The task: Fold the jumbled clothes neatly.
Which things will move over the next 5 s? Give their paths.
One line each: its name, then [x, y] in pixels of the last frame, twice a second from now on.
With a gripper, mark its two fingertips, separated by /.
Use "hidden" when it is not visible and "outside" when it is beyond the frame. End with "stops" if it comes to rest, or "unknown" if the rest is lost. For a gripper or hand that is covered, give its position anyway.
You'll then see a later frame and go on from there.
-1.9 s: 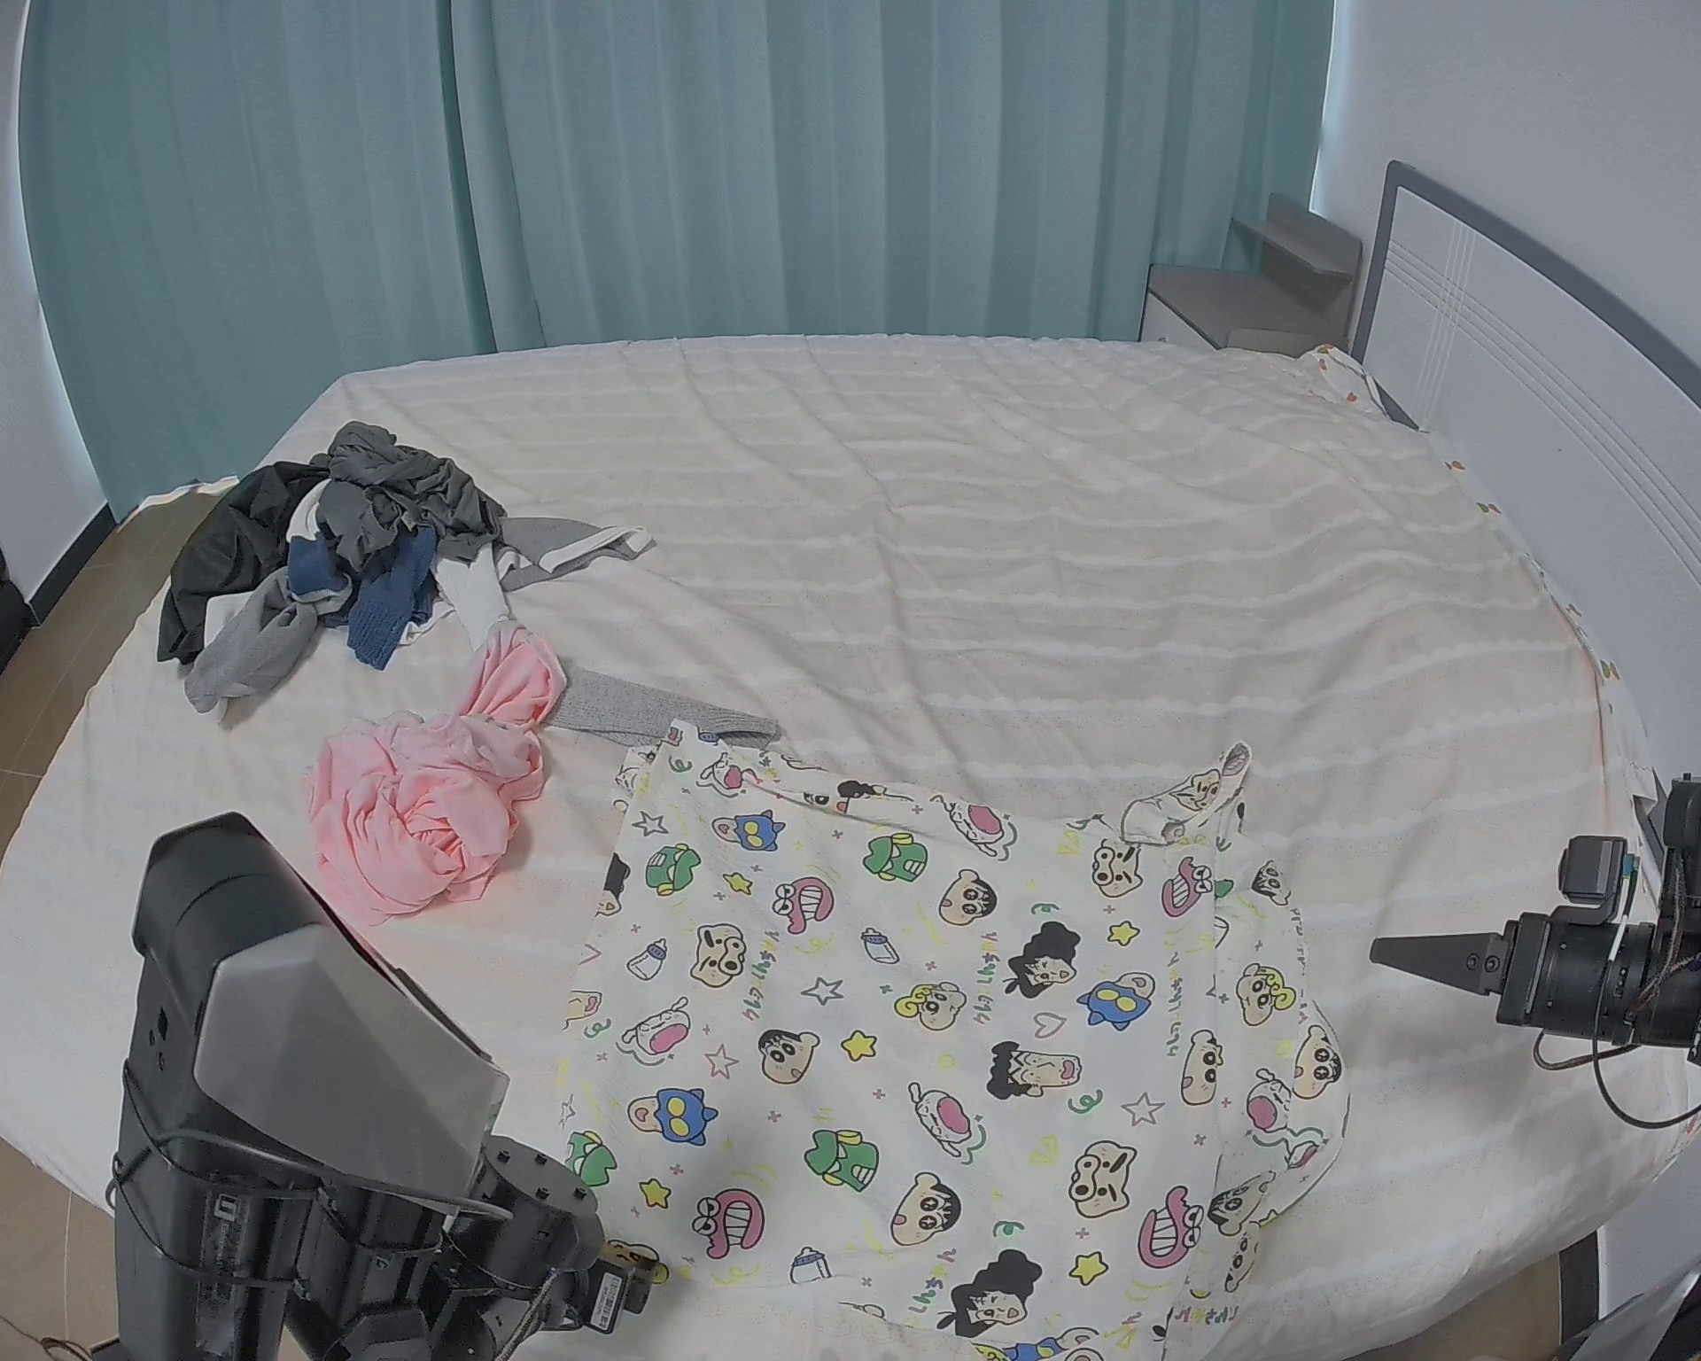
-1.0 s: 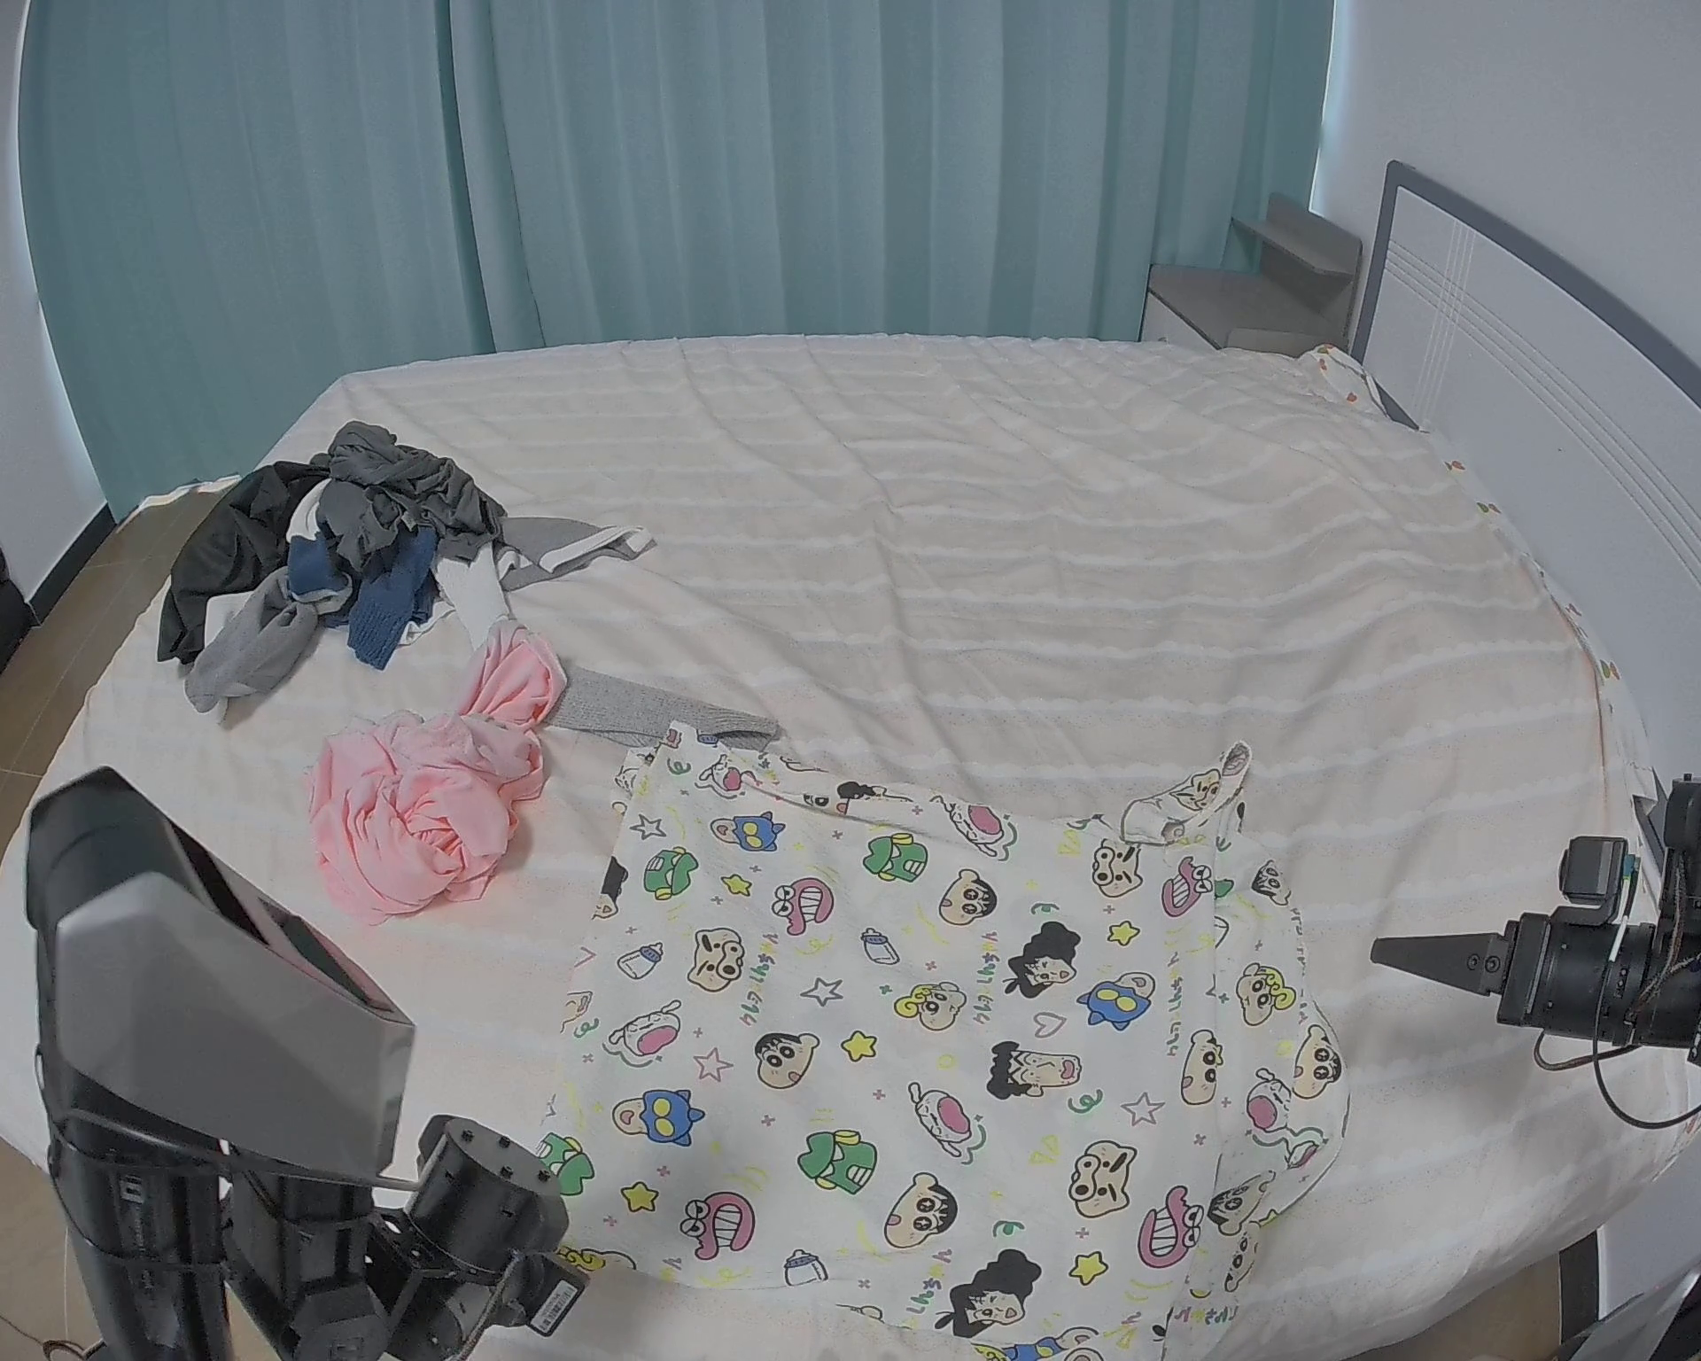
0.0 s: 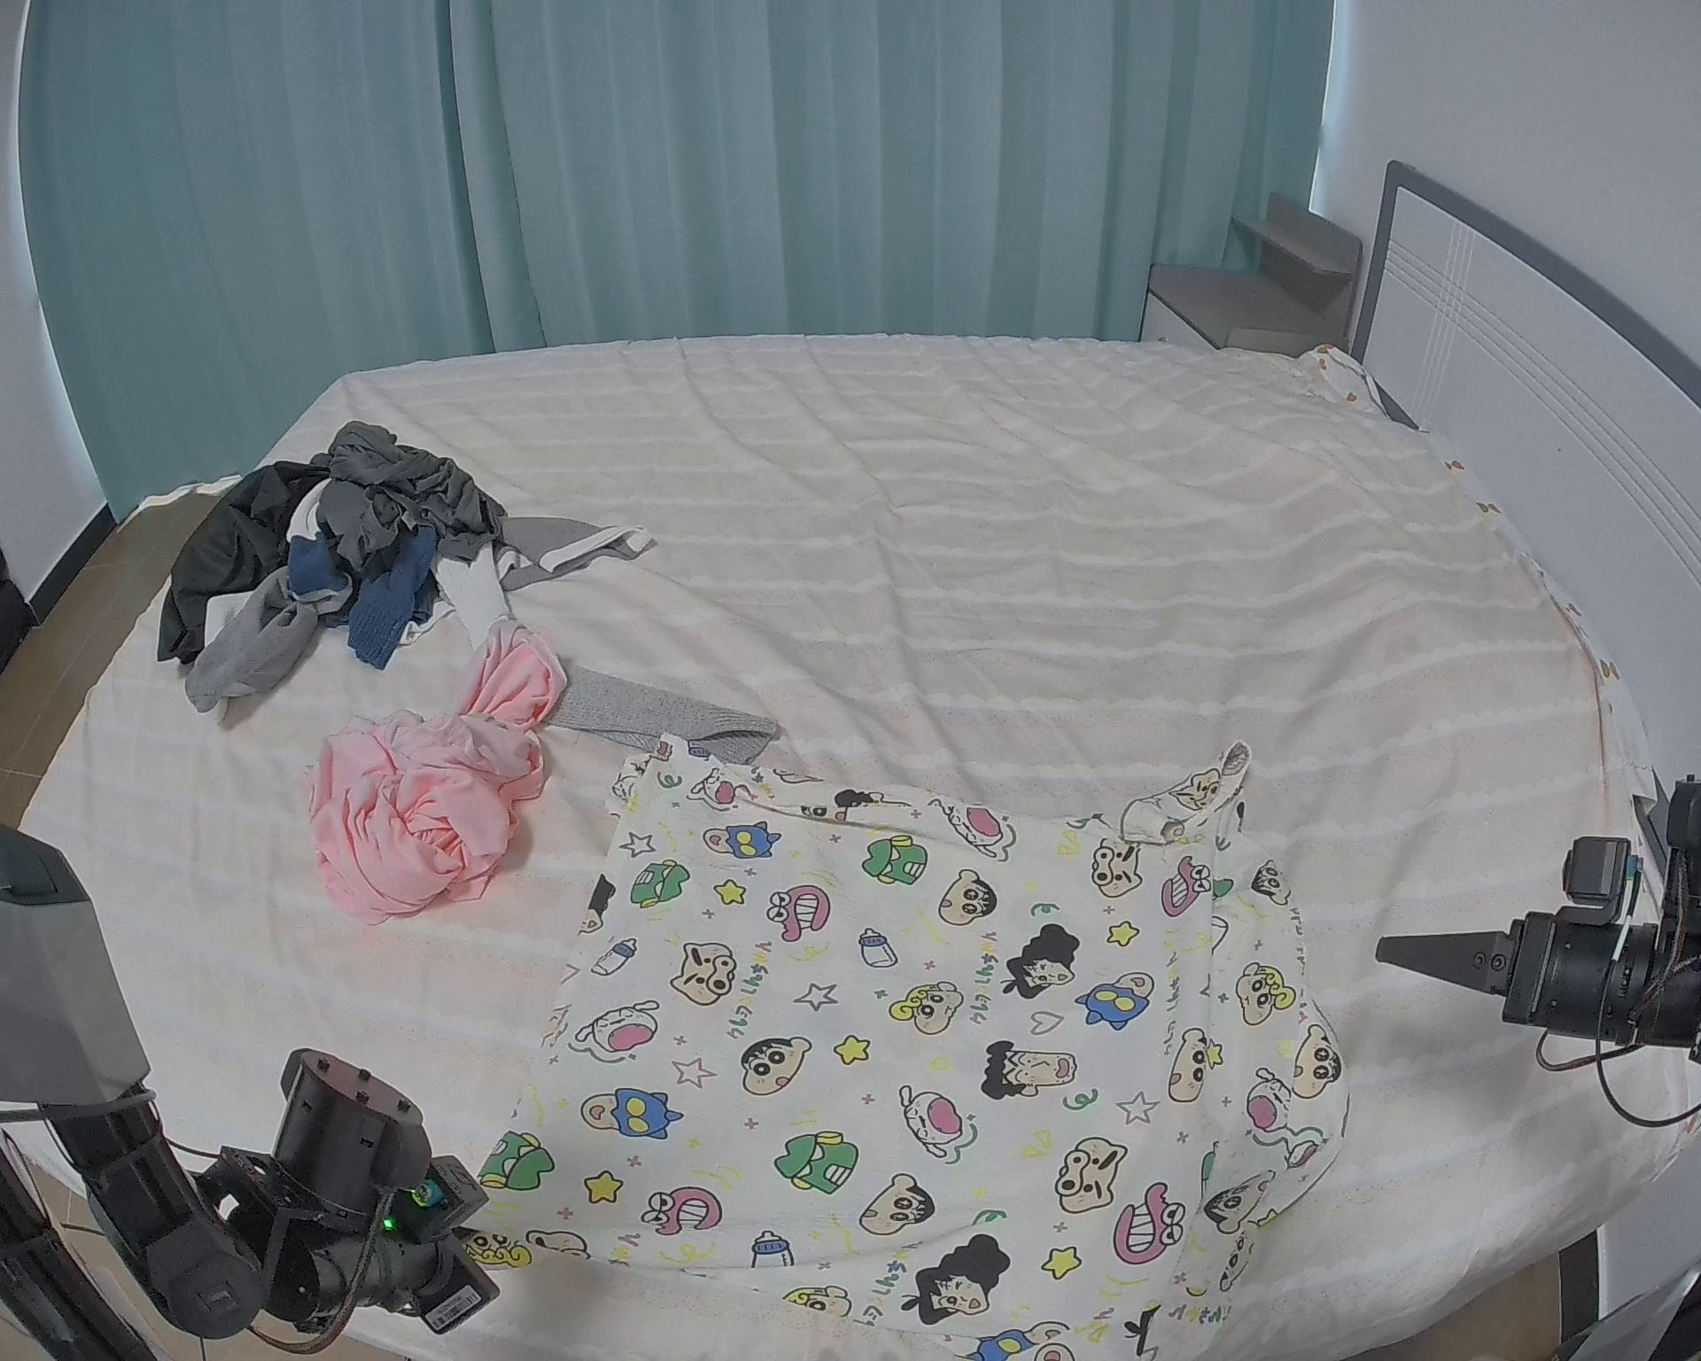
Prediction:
white cartoon-print T-shirt: [936, 1069] [929, 1069] [928, 1069] [928, 1069] [929, 1068] [931, 1067] [933, 1066] [989, 1042] stops
robot's left gripper: [465, 1218]/[470, 1223] [454, 1225]/[459, 1230] [443, 1193]/[543, 1301] [448, 1134]/[577, 1190] [444, 1102]/[577, 1146] [458, 1110]/[594, 1157] [455, 1109]/[592, 1156] [452, 1110]/[589, 1156] [452, 1110]/[590, 1156] [463, 1118]/[603, 1162] [494, 1081]/[636, 1099]
robot's right gripper: [1382, 933]/[1432, 947] [1381, 942]/[1430, 956] [1382, 957]/[1432, 975] [1361, 936]/[1420, 967] [1289, 948]/[1354, 980] [1295, 975]/[1299, 978] [1332, 920]/[1335, 922] [1408, 881]/[1410, 883] [1406, 880]/[1428, 892] [1407, 879]/[1466, 916] [1416, 924]/[1474, 959]

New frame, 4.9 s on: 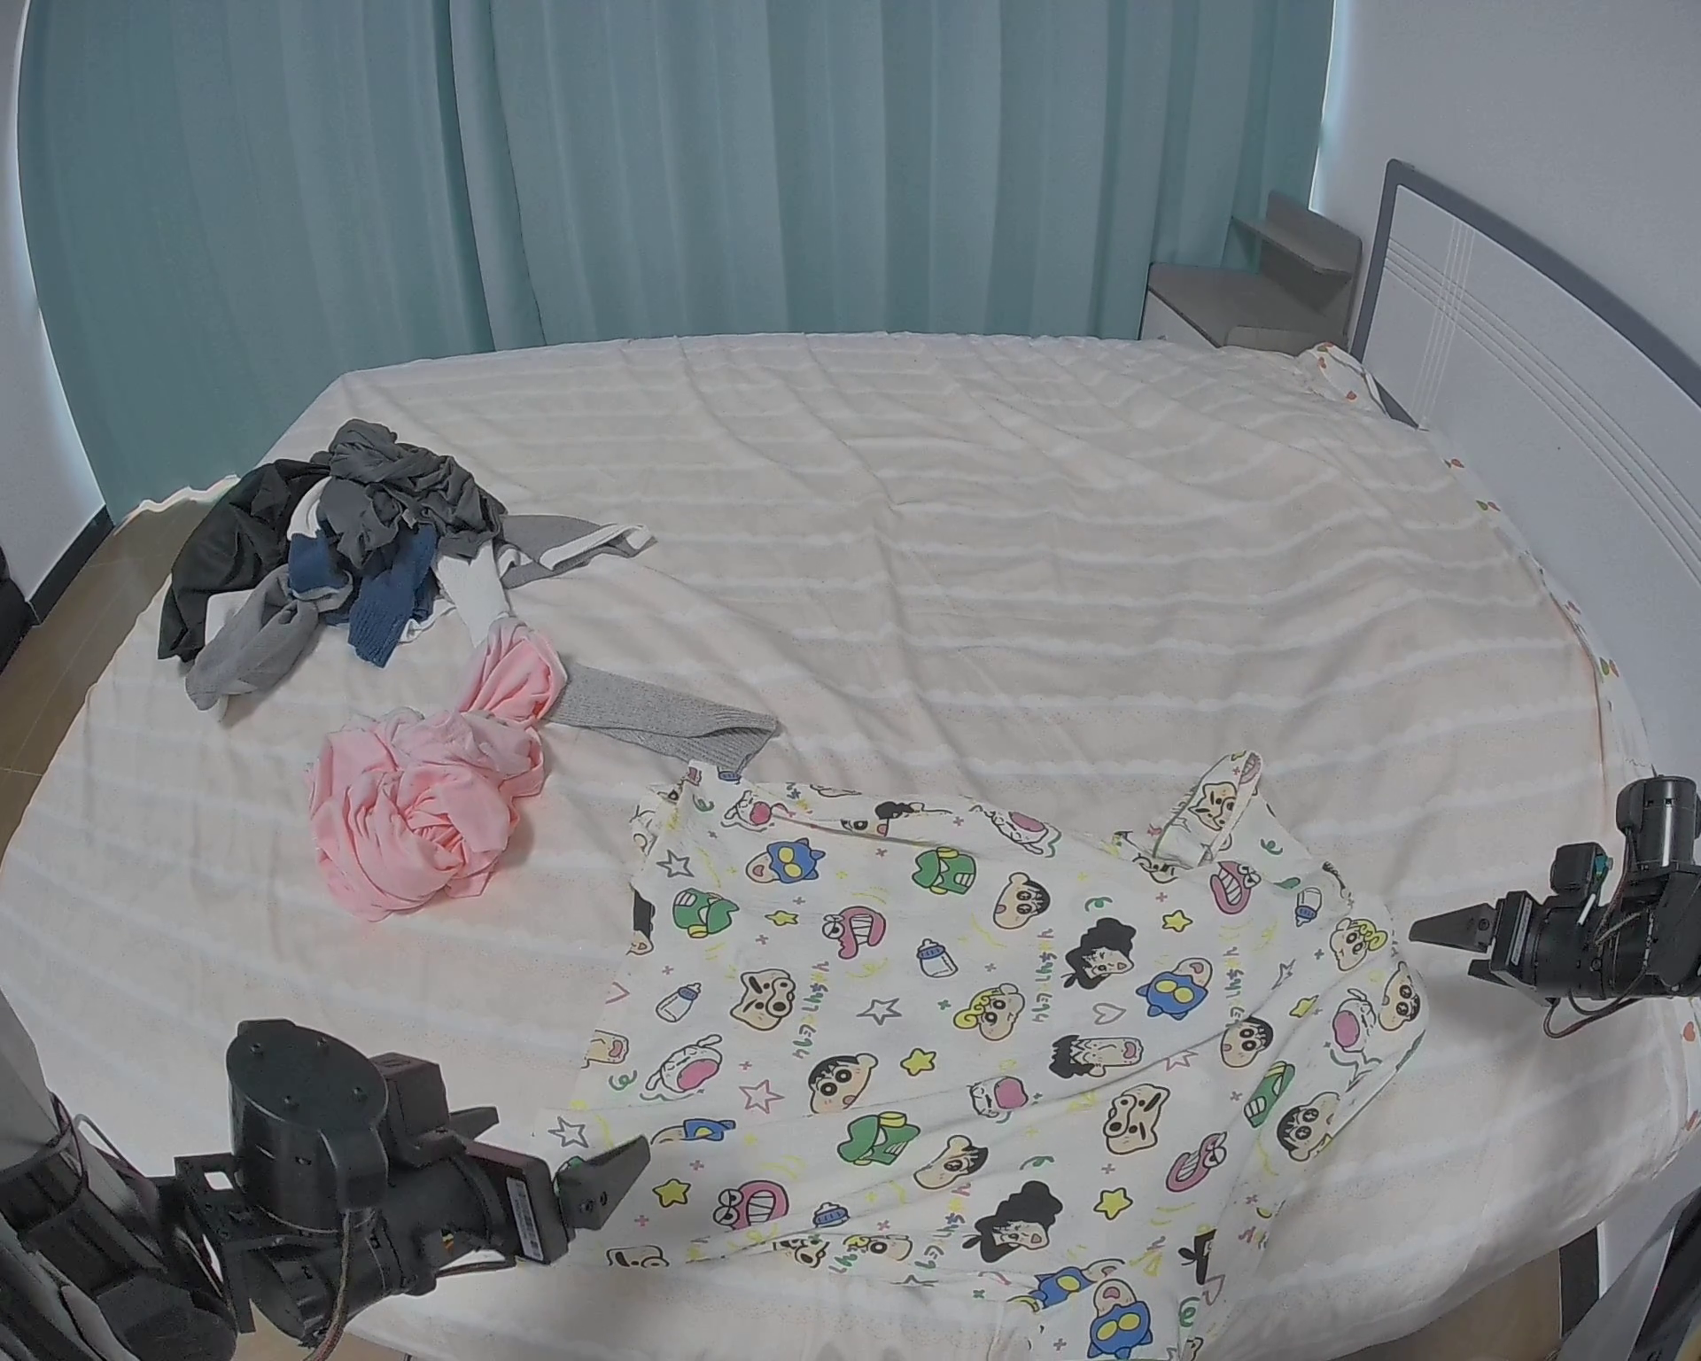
white cartoon-print T-shirt: [991, 1042] [987, 1011] [986, 1005] stops
robot's left gripper: [492, 1117]/[635, 1146] [522, 863]/[655, 833] [570, 771]/[681, 728] [618, 806]/[714, 757] [649, 785]/[726, 745] [674, 770]/[677, 768] [614, 722]/[619, 720] [614, 749]/[618, 746] [584, 774]/[677, 722] [641, 788]/[734, 739] [701, 788]/[715, 781]
robot's right gripper: [1416, 919]/[1474, 954] [1418, 930]/[1476, 964] [1406, 953]/[1466, 978] [1397, 969]/[1459, 984] [1399, 967]/[1460, 980] [1400, 974]/[1462, 986] [1402, 980]/[1463, 993] [1401, 989]/[1462, 1002] [1397, 1002]/[1459, 1014] stops

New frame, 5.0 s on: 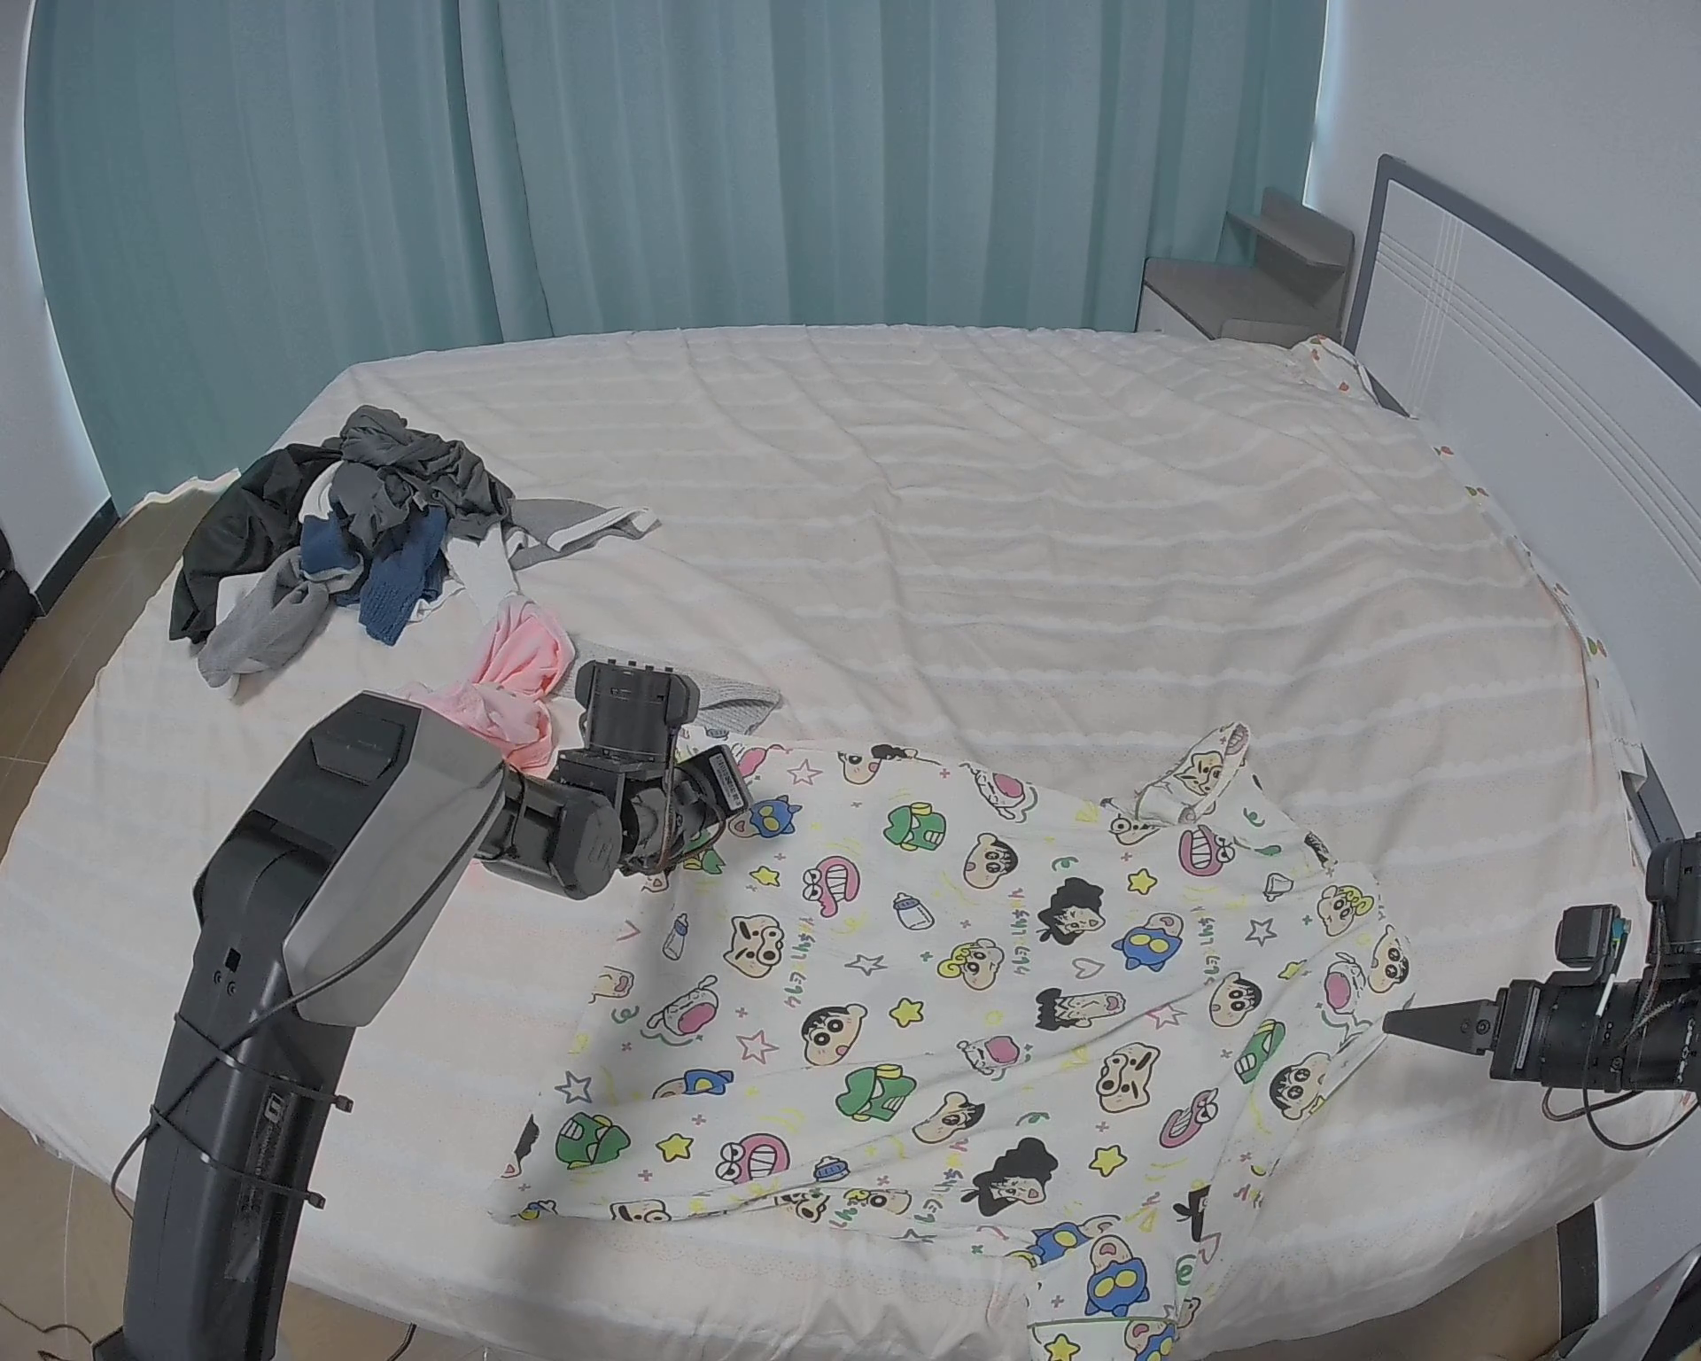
white cartoon-print T-shirt: [978, 994] [965, 991] [954, 989] [957, 991] [957, 991] [957, 968] [956, 899] [953, 843] stops
robot's left gripper: [701, 788]/[715, 781] [642, 763]/[645, 761] [622, 741]/[626, 739] [560, 756]/[652, 703] [523, 799]/[624, 741] [516, 930]/[634, 881] [500, 1006]/[609, 950] [500, 1040]/[597, 970] stops
robot's right gripper: [1390, 1006]/[1452, 1016] [1391, 1007]/[1453, 1018] [1392, 1013]/[1454, 1023] [1390, 965]/[1451, 983] [1321, 863]/[1379, 914] [1311, 1033]/[1386, 1032] [1317, 1112]/[1395, 1083] [1245, 1119]/[1319, 1087] [1169, 1141]/[1238, 1117] [1138, 1069]/[1203, 1057] [1107, 1089]/[1174, 1071]

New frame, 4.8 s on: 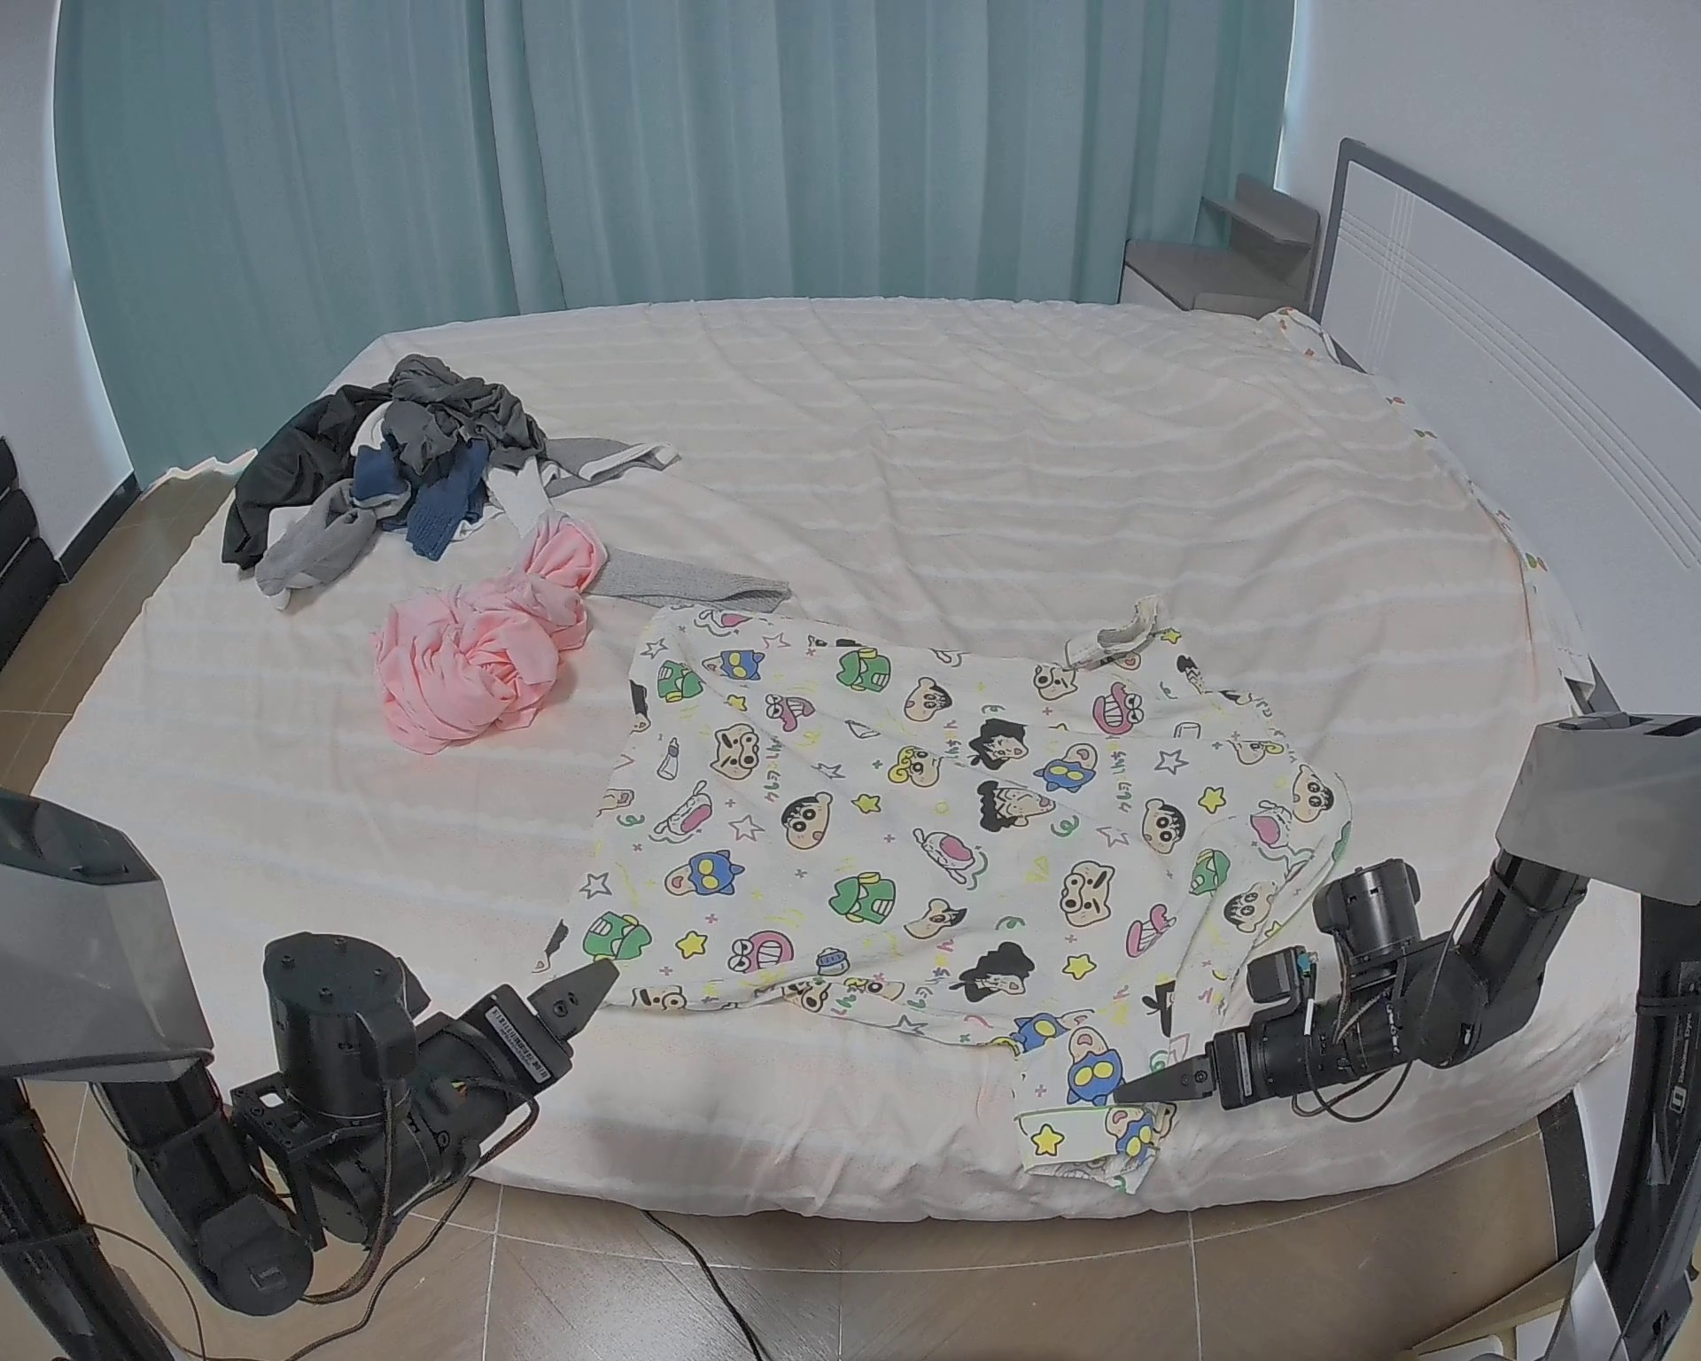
white cartoon-print T-shirt: [952, 832] [952, 833] [952, 834] [958, 843] [965, 851] [967, 853] [967, 854] [967, 855] [967, 856] [967, 870] [970, 883]
robot's left gripper: [511, 1037]/[601, 967] [509, 1040]/[600, 971] [509, 1041]/[600, 972] [512, 1061]/[606, 996] [586, 1109]/[682, 1050] [607, 1074]/[697, 1001] [602, 1032]/[683, 950] [608, 1034]/[688, 954] [622, 989]/[625, 985] [580, 1010]/[584, 1006] [589, 1042]/[593, 1038]
robot's right gripper: [1114, 1081]/[1180, 1065] [1117, 1093]/[1173, 1079] [1152, 1090]/[1154, 1089] [1198, 1099]/[1201, 1099] [1225, 1115]/[1227, 1115] [1232, 1104]/[1234, 1103] [1234, 1100]/[1236, 1099] [1234, 1102]/[1236, 1101] [1238, 1105]/[1240, 1104] [1244, 1112]/[1246, 1112] [1255, 1127]/[1258, 1127]

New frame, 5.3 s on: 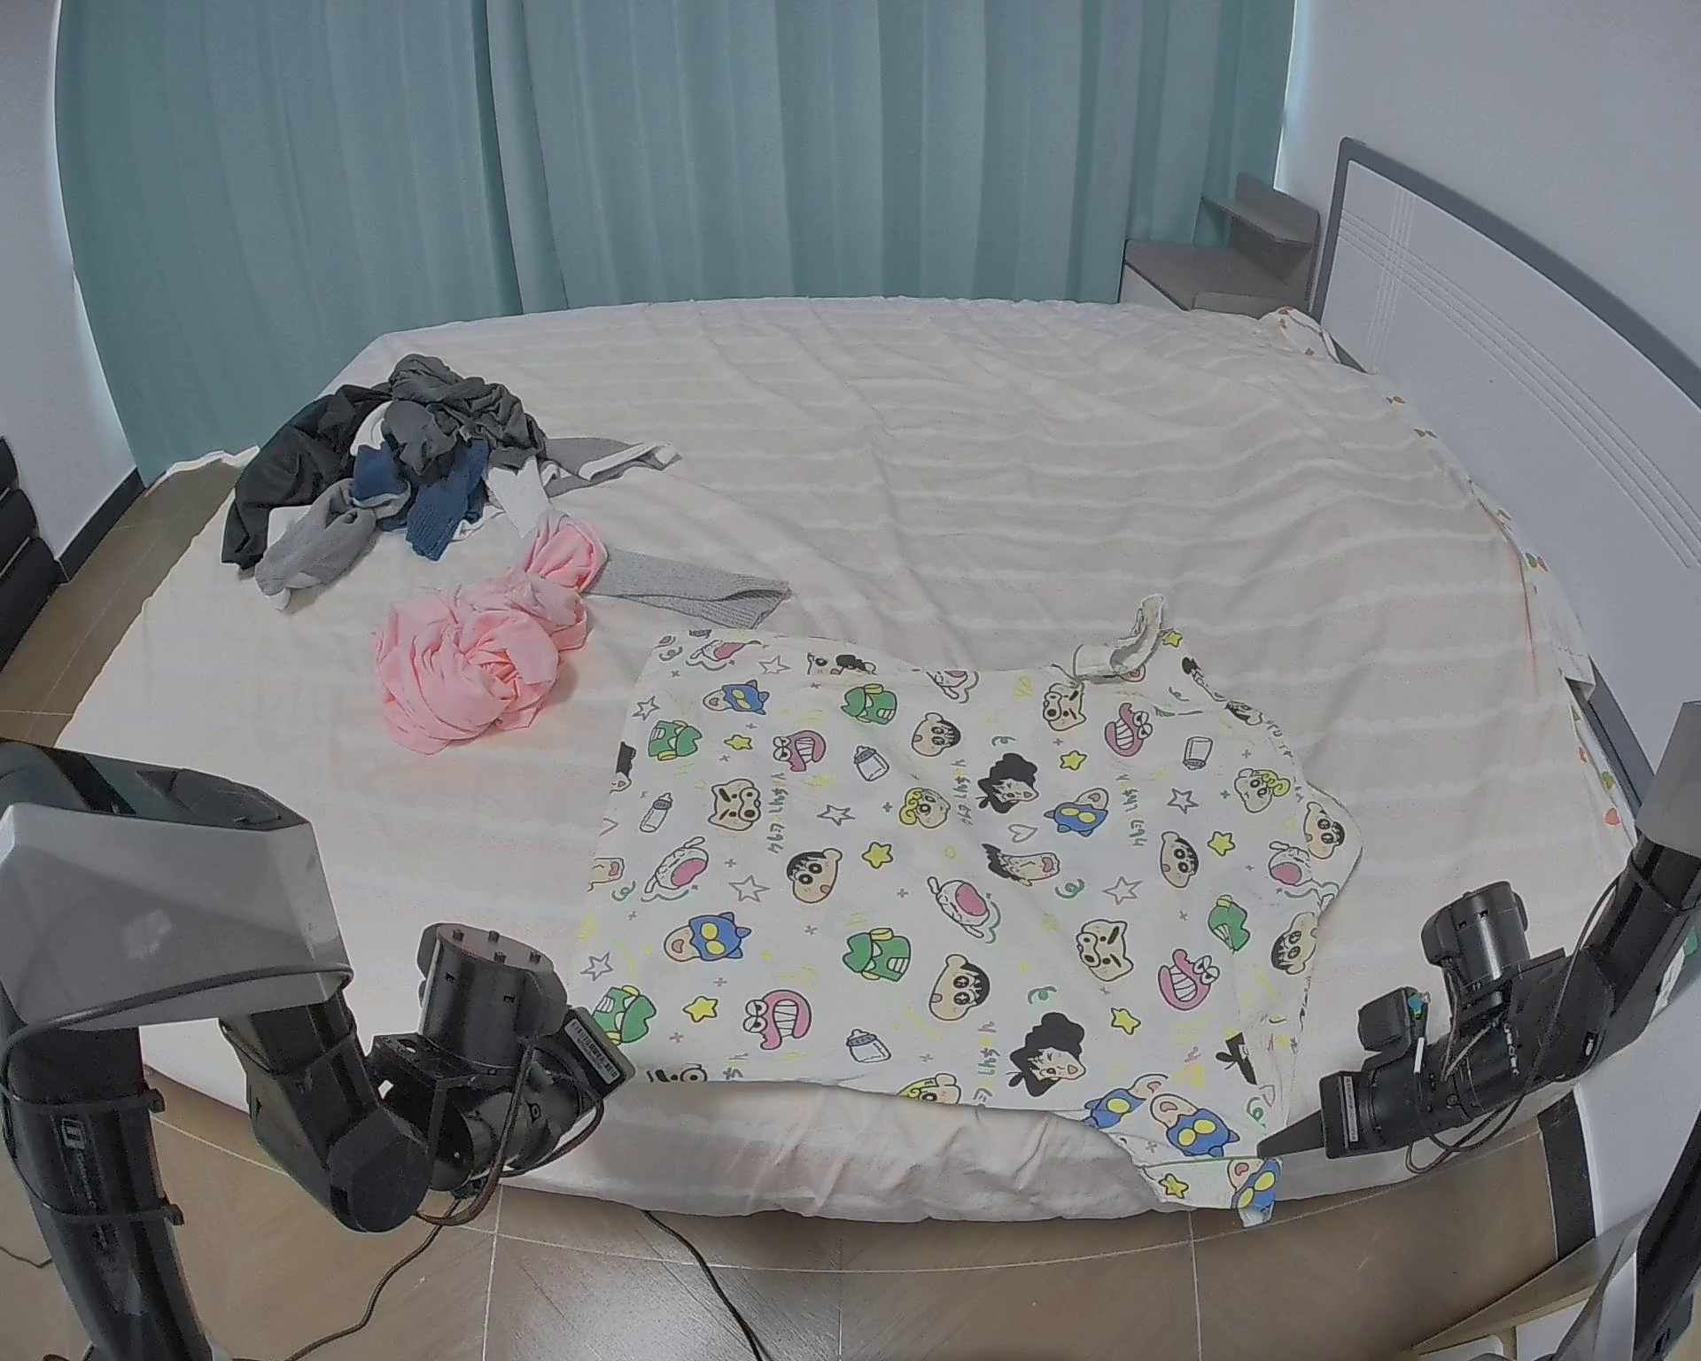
white cartoon-print T-shirt: [973, 888] [975, 894] [980, 922] [987, 949] [989, 948] [989, 940] stops
robot's left gripper: [599, 1062]/[604, 1059] [600, 1060]/[604, 1056] [601, 1058]/[606, 1055] [614, 1040]/[618, 1037] [622, 1004]/[627, 1001] [623, 961]/[627, 958] [639, 936]/[644, 933] [652, 926]/[656, 923] [618, 950]/[703, 886] [585, 887]/[679, 806] [503, 948]/[609, 858]
robot's right gripper: [1259, 1136]/[1262, 1136] [1261, 1137]/[1264, 1136] [1264, 1135]/[1267, 1135] [1304, 1090]/[1307, 1090] [1302, 1032]/[1304, 1032] [1292, 996]/[1295, 996] [1286, 973]/[1289, 973] [1286, 957]/[1288, 958] [1263, 949]/[1328, 958] [1308, 917]/[1377, 929] [1298, 992]/[1369, 974]

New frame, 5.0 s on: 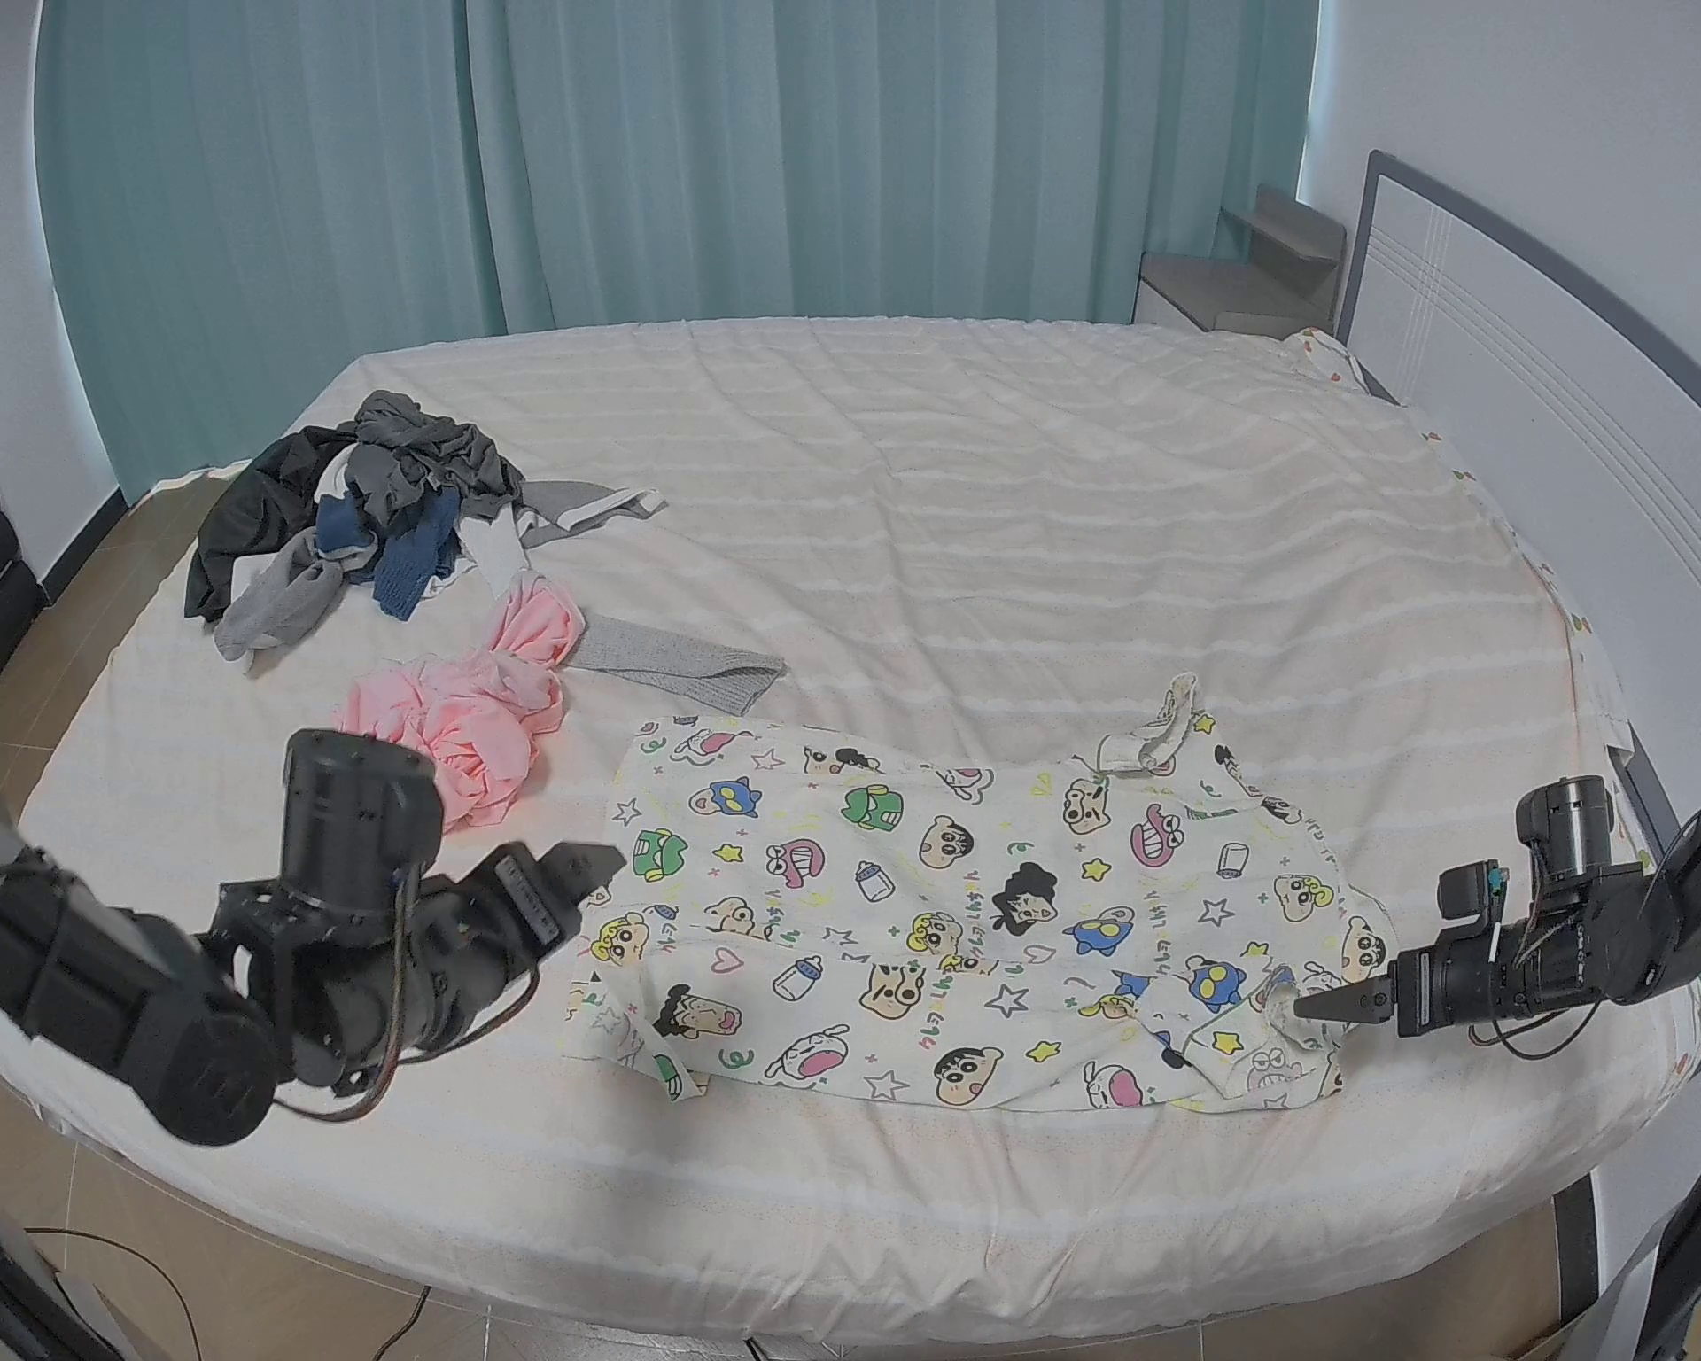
robot's left gripper: [503, 948]/[609, 858] [411, 1059]/[502, 974] [356, 1117]/[416, 1047] [350, 1131]/[409, 1064] [356, 1140]/[415, 1076] [357, 1141]/[415, 1076] [358, 1145]/[417, 1082] [372, 1160]/[428, 1096] stops
robot's right gripper: [1298, 992]/[1369, 974] [1267, 1000]/[1342, 976] [1242, 971]/[1327, 945] [1235, 958]/[1302, 936] [1287, 950]/[1291, 949] [1323, 955]/[1326, 954] [1314, 971]/[1318, 970] [1290, 954]/[1294, 953] [1282, 943]/[1286, 943] [1302, 1010]/[1306, 1009] [1257, 1058]/[1341, 1032]

